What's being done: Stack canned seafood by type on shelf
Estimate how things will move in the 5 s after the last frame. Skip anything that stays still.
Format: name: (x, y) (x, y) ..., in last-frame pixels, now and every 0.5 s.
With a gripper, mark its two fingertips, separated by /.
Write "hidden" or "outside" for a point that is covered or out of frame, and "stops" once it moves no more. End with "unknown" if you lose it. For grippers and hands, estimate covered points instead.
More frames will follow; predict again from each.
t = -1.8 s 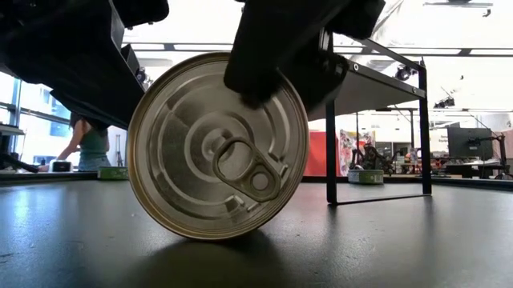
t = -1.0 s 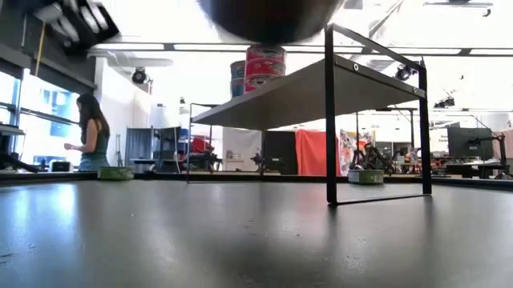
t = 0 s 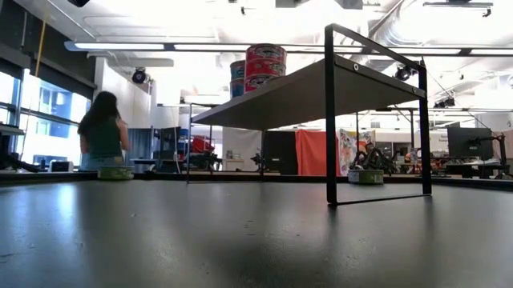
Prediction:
right gripper: outside outside (240, 39)/(257, 58) (240, 39)/(258, 58) (241, 41)/(260, 60) (238, 39)/(260, 59) (236, 37)/(260, 58) (238, 40)/(263, 61) (236, 38)/(261, 58) (242, 26)/(268, 45) (256, 18)/(271, 42)

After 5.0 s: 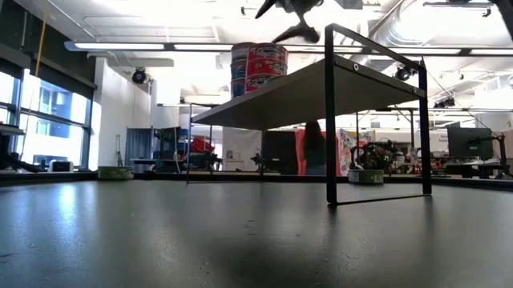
green tuna can: hidden hidden hidden hidden hidden hidden (195, 203) (330, 221) (364, 226) (349, 223) (325, 203)
left gripper: outside outside outside outside outside outside (207, 162)/(192, 162) (287, 77)/(274, 80) (281, 55)/(269, 60) (243, 117)/(232, 123) (212, 157)/(201, 163)
right gripper: (256, 18)/(271, 42) (321, 0)/(330, 13) outside outside outside outside outside outside (503, 240)/(511, 254) (477, 244)/(486, 255) (440, 216)/(450, 224)

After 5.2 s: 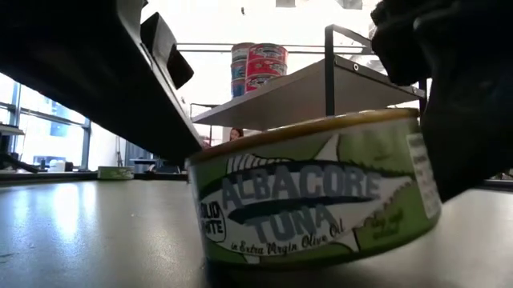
green tuna can: (314, 190) (322, 190) (295, 142) (243, 142) (254, 148) (263, 150) (258, 150) (261, 150) hidden hidden (274, 6)
left gripper: (202, 163)/(191, 169) (213, 161)/(202, 167) (192, 157)/(181, 164) (161, 197)/(147, 202) (111, 144)/(100, 151) (72, 62)/(64, 69) outside outside outside (76, 19)/(70, 27) (140, 50)/(134, 57)
right gripper: (425, 196)/(434, 203) (437, 198)/(447, 205) (422, 138)/(433, 146) (344, 90)/(354, 98) (354, 48)/(361, 58) outside (249, 70)/(343, 59) (235, 118)/(308, 117) outside outside outside

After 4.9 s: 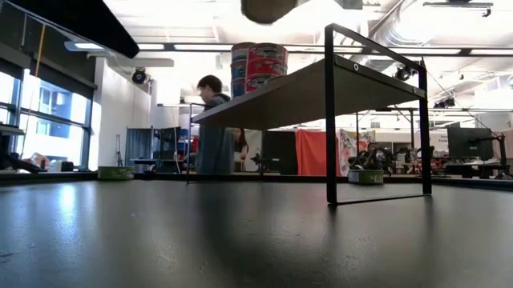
green tuna can: (269, 2) (291, 26) (317, 17) (293, 29) (285, 48) (285, 57) (287, 61) (290, 62) (293, 62) (286, 62) (289, 70)
left gripper: (137, 50)/(131, 56) (151, 53)/(145, 60) (168, 60)/(162, 67) (150, 57)/(144, 64) (116, 42)/(109, 50) (108, 38)/(102, 46) stops
right gripper: outside (277, 18)/(285, 26) (306, 8)/(316, 16) (282, 16)/(287, 22) (275, 38)/(279, 45) (275, 49)/(278, 56) (276, 53)/(279, 60) (279, 52)/(283, 61) (282, 51)/(286, 62) (280, 53)/(289, 65) (283, 50)/(293, 64)

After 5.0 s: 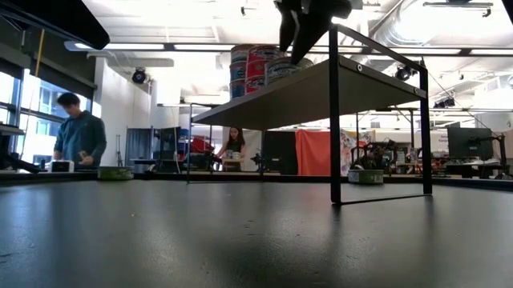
green tuna can: (115, 173) (115, 173) (115, 173) (115, 173) (115, 173) (115, 173) (115, 173) (121, 173) (110, 174) (86, 176) (47, 181)
left gripper: (108, 38)/(102, 46) outside (131, 14)/(127, 13) (131, 56)/(127, 55) (129, 126)/(125, 126) (137, 154)/(134, 154) (126, 162)/(123, 162) (129, 166)/(126, 166) (115, 166)/(112, 166) (90, 166)/(85, 166) (42, 164)/(34, 164)
right gripper: (283, 50)/(293, 64) outside outside outside (411, 55)/(406, 77) (408, 58)/(413, 81) (394, 54)/(403, 78) (394, 52)/(403, 78) (401, 52)/(408, 78) (401, 44)/(404, 72) outside

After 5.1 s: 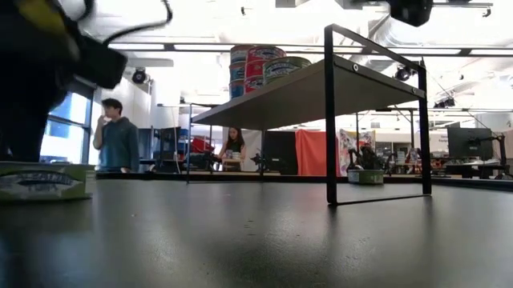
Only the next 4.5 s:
green tuna can: (38, 182) (34, 196) (34, 196) (34, 196) (34, 196) (43, 196) (96, 192) (155, 191) (174, 197) (174, 197)
left gripper: (32, 164)/(22, 164) outside outside outside (10, 110)/(2, 114) (24, 151)/(14, 155) (79, 152)/(69, 157) (139, 143)/(129, 149) (153, 135)/(143, 142) (146, 130)/(135, 138)
right gripper: outside outside outside outside (151, 154)/(163, 166) (131, 179)/(142, 188) (174, 174)/(188, 182) (219, 120)/(235, 128) (239, 134)/(253, 142) (269, 218)/(281, 226)

